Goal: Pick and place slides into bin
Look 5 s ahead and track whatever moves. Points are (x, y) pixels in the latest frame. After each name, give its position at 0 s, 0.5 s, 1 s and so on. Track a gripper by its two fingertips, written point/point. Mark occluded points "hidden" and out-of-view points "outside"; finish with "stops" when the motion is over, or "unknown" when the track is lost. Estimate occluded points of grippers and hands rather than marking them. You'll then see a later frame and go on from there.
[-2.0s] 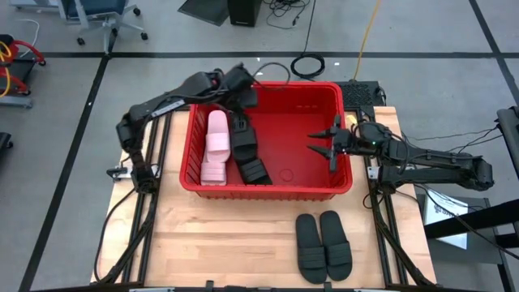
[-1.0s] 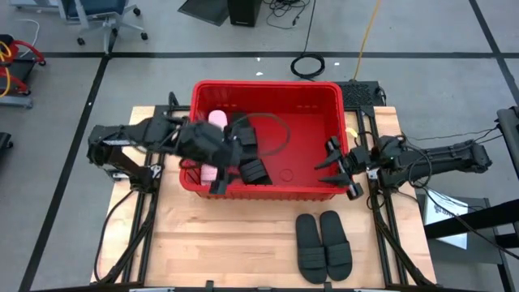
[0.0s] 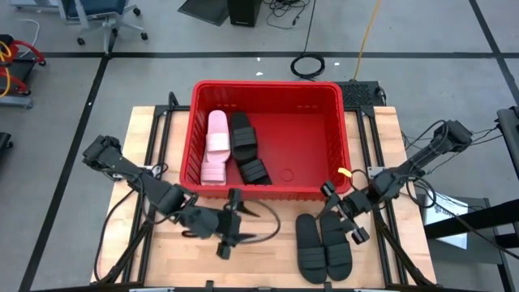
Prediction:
black slide sandal: (311, 248) (311, 248) (311, 248) (311, 251) (312, 256) (305, 258) (292, 257) (288, 218) (294, 153) (287, 125) (280, 131)
robot's left gripper: (261, 216)/(257, 234) (253, 225)/(251, 244) (248, 231)/(247, 251) (247, 232)/(246, 252) (247, 232)/(246, 253) (248, 232)/(246, 252) (247, 230)/(247, 249) (244, 212)/(246, 231) (223, 158)/(229, 177) (202, 114)/(209, 131) (197, 95)/(206, 111)
robot's right gripper: (326, 228)/(319, 218) (314, 241)/(310, 231) (313, 259)/(310, 250) (312, 255)/(311, 247) (315, 263)/(314, 261) (309, 264)/(309, 264) (301, 264)/(301, 264) (305, 232)/(305, 232) (310, 156)/(310, 156) (297, 121)/(297, 121) (281, 133)/(281, 133)

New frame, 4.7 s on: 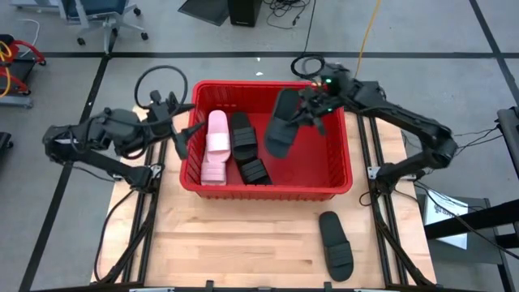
black slide sandal: (283, 122) (277, 137) (273, 149) (273, 151) (274, 153) (274, 156) (273, 158) stops
robot's left gripper: (198, 105)/(206, 121) (196, 90)/(205, 105) (197, 87)/(206, 101) (197, 86)/(206, 100) (197, 86)/(206, 100) (197, 86)/(206, 100) (197, 86)/(206, 100) (198, 88)/(206, 102) (205, 96)/(211, 112) (230, 144)/(227, 161) (252, 197)/(249, 216)
robot's right gripper: (289, 123)/(289, 123) (279, 137)/(279, 137) (273, 151)/(273, 151) (276, 146)/(276, 146) (278, 149)/(278, 149) (271, 156)/(271, 156) (269, 158)/(268, 154) (270, 148)/(269, 139) (274, 134)/(273, 123) (278, 170)/(273, 159) (303, 235)/(294, 225)

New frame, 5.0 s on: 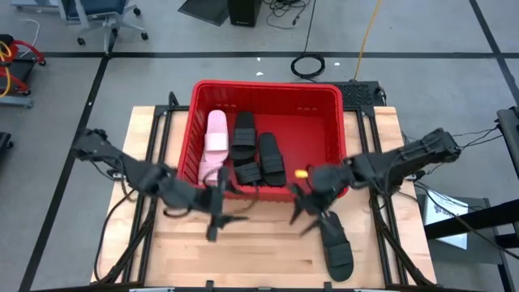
black slide sandal: (337, 247) (337, 247) (335, 247) (330, 251) (325, 255) (320, 247) (321, 184) (342, 85) (313, 84) (271, 109) (269, 119)
robot's left gripper: (252, 197)/(249, 216) (252, 218)/(251, 238) (247, 228)/(245, 248) (248, 225)/(246, 246) (248, 226)/(246, 246) (249, 225)/(247, 246) (248, 220)/(248, 240) (248, 217)/(248, 236) (248, 210)/(249, 229) (231, 171)/(235, 191) (207, 124)/(214, 142)
robot's right gripper: (303, 235)/(294, 225) (319, 242)/(314, 231) (337, 253)/(335, 244) (342, 261)/(341, 259) (338, 266)/(338, 266) (336, 277)/(336, 276) (328, 195)/(328, 194) (341, 86)/(341, 85) (293, 96)/(293, 96) (274, 118)/(274, 118) (270, 125)/(270, 125)

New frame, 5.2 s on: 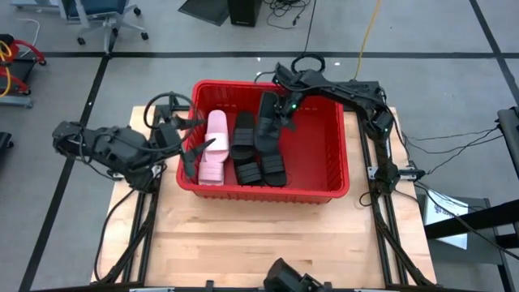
black slide sandal: (268, 122) (271, 127) (273, 132) (272, 135) (269, 137) stops
robot's left gripper: (208, 120)/(216, 138) (211, 117)/(219, 135) (211, 116)/(219, 133) (212, 117)/(220, 135) (212, 117)/(220, 135) (212, 117)/(220, 135) (212, 117)/(220, 135) (211, 117)/(218, 135) (211, 120)/(218, 138) (211, 128)/(217, 146) (220, 132)/(222, 150)
robot's right gripper: (271, 130)/(270, 130) (271, 141)/(271, 141) (275, 140)/(275, 140) (272, 144)/(272, 144) (267, 143)/(266, 142) (266, 143)/(264, 137) (267, 134)/(265, 125) (268, 122)/(267, 111) (282, 104)/(282, 92) (296, 123)/(295, 111) (325, 137)/(322, 123)

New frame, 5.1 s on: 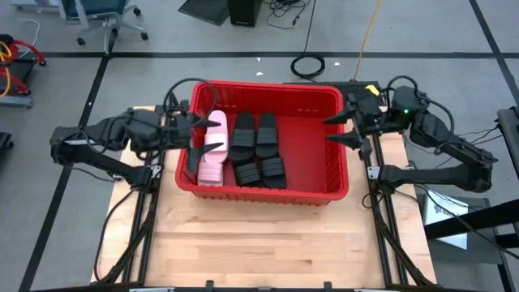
robot's left gripper: (221, 126)/(223, 144) (220, 112)/(224, 129) (223, 126)/(224, 144) (223, 132)/(223, 151) (211, 136)/(212, 152) (198, 145)/(197, 161) (190, 151)/(188, 168) (191, 157)/(188, 174) (191, 160)/(189, 176) (199, 163)/(198, 179) (200, 160)/(201, 176)
robot's right gripper: (330, 136)/(326, 122) (333, 117)/(333, 105) (335, 148)/(328, 135) (340, 166)/(333, 153) (342, 166)/(336, 152) (355, 168)/(349, 154) (368, 174)/(360, 160) (360, 177)/(353, 164) (344, 174)/(339, 161) (333, 171)/(332, 158) (331, 169)/(331, 158)

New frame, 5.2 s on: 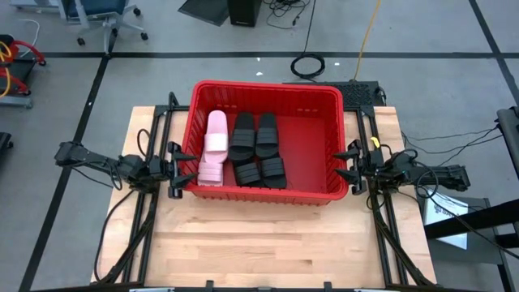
robot's right gripper: (331, 169)/(331, 157) (341, 163)/(340, 151) stops

